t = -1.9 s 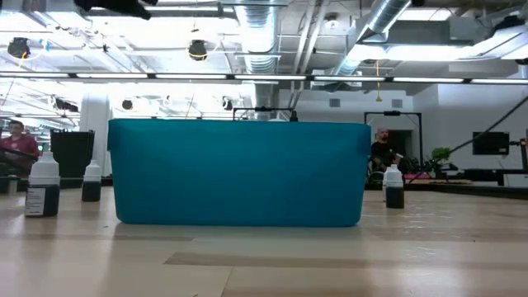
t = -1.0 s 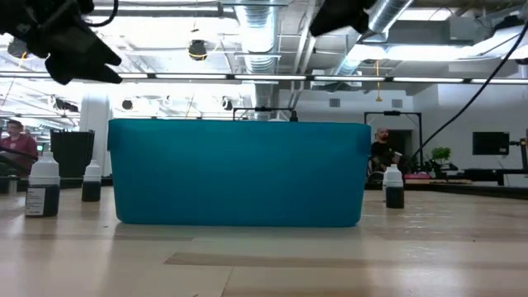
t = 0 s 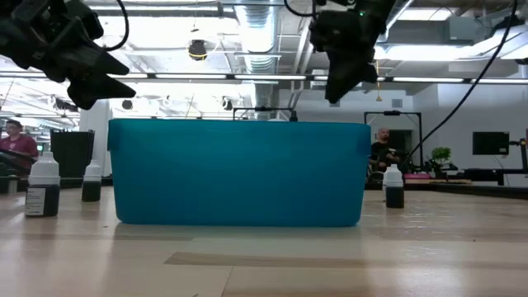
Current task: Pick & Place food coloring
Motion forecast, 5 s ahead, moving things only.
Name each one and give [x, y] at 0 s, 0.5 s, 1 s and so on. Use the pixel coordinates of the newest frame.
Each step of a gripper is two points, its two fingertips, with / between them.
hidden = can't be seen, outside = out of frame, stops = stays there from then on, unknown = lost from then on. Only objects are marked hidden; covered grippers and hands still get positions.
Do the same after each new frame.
robot's right gripper: [325, 100]/[328, 103] [328, 109]/[333, 116] [329, 139]/[333, 143] [330, 157]/[334, 159] [327, 157]/[331, 159] [328, 174]/[333, 174] [326, 180]/[331, 180] [326, 190]/[331, 189] [332, 193]/[336, 192] stops

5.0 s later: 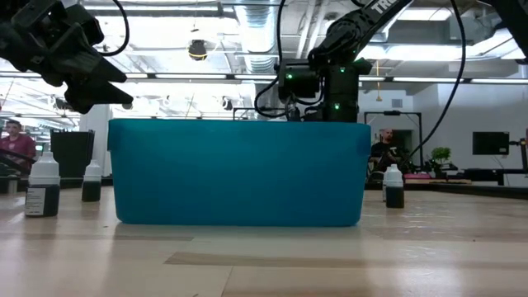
food coloring bottle: hidden hidden [351, 104] [330, 37] hidden hidden hidden hidden hidden [271, 32] [271, 65]
robot's right gripper: [335, 193]/[337, 193] [345, 185]/[347, 185] [349, 122]/[350, 125] [320, 30]/[320, 37] outside outside outside outside outside [269, 42]/[269, 51] [271, 81]/[273, 88]

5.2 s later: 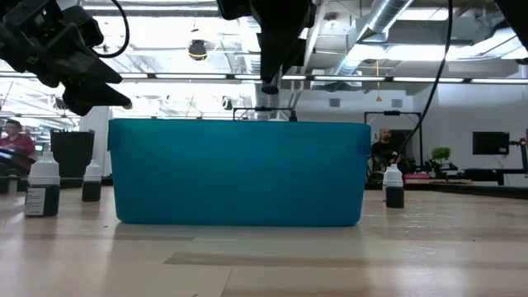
food coloring bottle: [271, 78] [271, 93] hidden hidden hidden hidden hidden hidden hidden hidden hidden
robot's left gripper: [130, 102]/[122, 82] [130, 102]/[122, 83] [129, 102]/[119, 81] [129, 102]/[120, 81] [128, 100]/[117, 78] [128, 99]/[117, 77] [127, 99]/[115, 76] stops
robot's right gripper: [269, 82]/[270, 89] [271, 101]/[272, 106] [278, 141]/[279, 144] [287, 163]/[288, 165] [282, 170]/[284, 172] [287, 170]/[288, 172] [284, 170]/[287, 172] [270, 167]/[274, 171] [265, 163]/[269, 166] [240, 87]/[246, 96] [270, 22]/[274, 33]

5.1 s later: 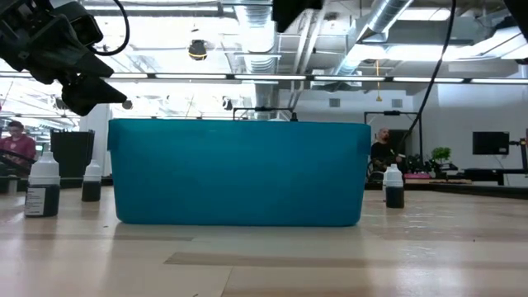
robot's right gripper: [282, 24]/[285, 33] [292, 9]/[297, 15] [292, 17]/[298, 21] [294, 43]/[300, 46] [317, 89]/[322, 90] [316, 118]/[321, 118] [332, 122]/[339, 124] [326, 135]/[332, 137] [315, 133]/[320, 136] [318, 157]/[324, 159] [311, 160]/[316, 162]

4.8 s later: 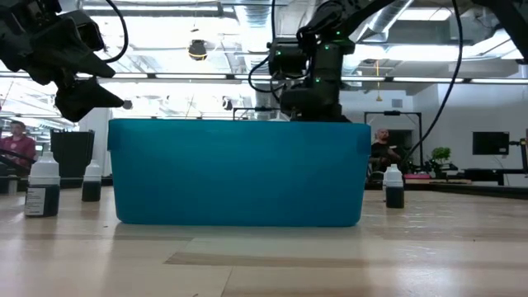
robot's right gripper: [311, 161]/[316, 162] [313, 161]/[319, 162] [313, 163]/[321, 164] [313, 163]/[321, 164] [318, 186]/[326, 185] [316, 188]/[324, 188] [316, 188]/[323, 188] [315, 188]/[319, 188] [315, 188]/[318, 187] [328, 184]/[331, 184] [317, 125]/[320, 127]

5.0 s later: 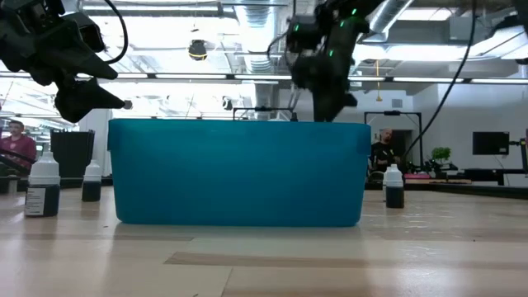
food coloring bottle: hidden [306, 47] hidden hidden hidden [247, 34] hidden hidden hidden hidden [275, 101]
food coloring bottle: hidden [306, 47] hidden hidden hidden [247, 34] hidden hidden hidden hidden [275, 101]
robot's right gripper: [317, 125]/[320, 127] [302, 42]/[302, 48] outside outside outside [247, 30]/[249, 37] [268, 81]/[270, 86] [267, 118]/[269, 121] [264, 134]/[266, 135] [272, 128]/[274, 129] [278, 103]/[279, 105]

